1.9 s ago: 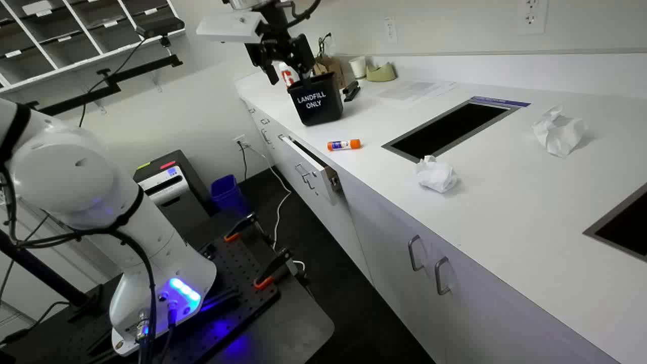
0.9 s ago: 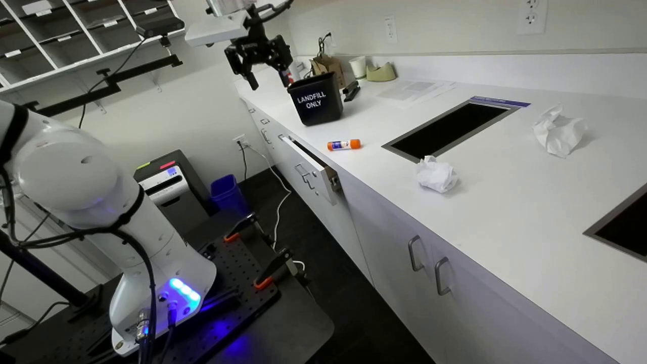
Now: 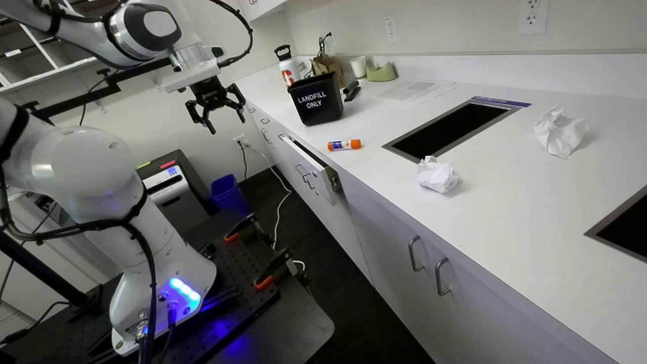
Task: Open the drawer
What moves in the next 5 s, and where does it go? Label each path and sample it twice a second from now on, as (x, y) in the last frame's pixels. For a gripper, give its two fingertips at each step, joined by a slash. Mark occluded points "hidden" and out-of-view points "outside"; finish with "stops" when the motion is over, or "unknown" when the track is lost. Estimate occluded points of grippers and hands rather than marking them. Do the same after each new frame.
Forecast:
gripper: (244, 122)/(216, 132) (244, 122)/(217, 134) (240, 135)/(218, 152) (252, 152)/(236, 169) (254, 156)/(238, 172) (260, 151)/(251, 171) (271, 157)/(267, 178) (276, 167)/(275, 187) (276, 167)/(276, 188) (282, 163)/(285, 184) (287, 160)/(293, 179)

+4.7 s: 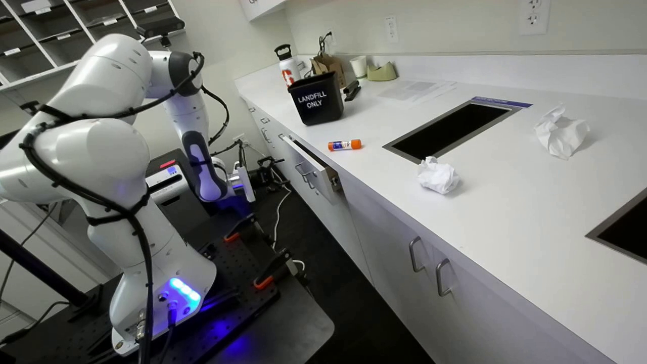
white wooden drawer: (314, 168) (314, 168) (314, 168) (314, 168) (314, 168) (305, 174) (297, 179) (292, 182) (288, 184) stops
gripper: (284, 162)/(289, 181) (289, 159)/(295, 177) (295, 157)/(301, 174) (302, 162)/(305, 170) (303, 167)/(303, 169) (289, 174)/(289, 176) (266, 186)/(267, 188) (252, 193)/(253, 195) (245, 193)/(248, 199) (233, 176)/(236, 192) (230, 156)/(229, 175)

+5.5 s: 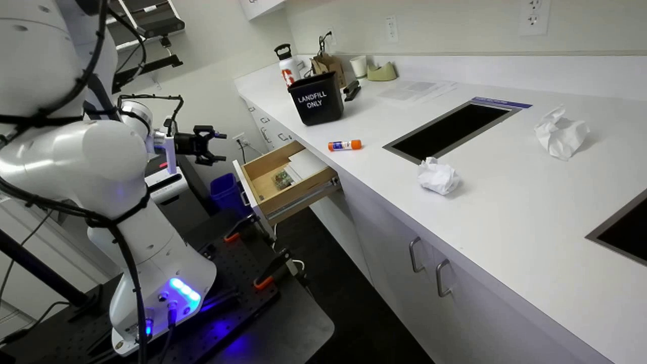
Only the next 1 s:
gripper: (226, 138)/(225, 158) (214, 120)/(215, 142) (220, 92)/(221, 118)

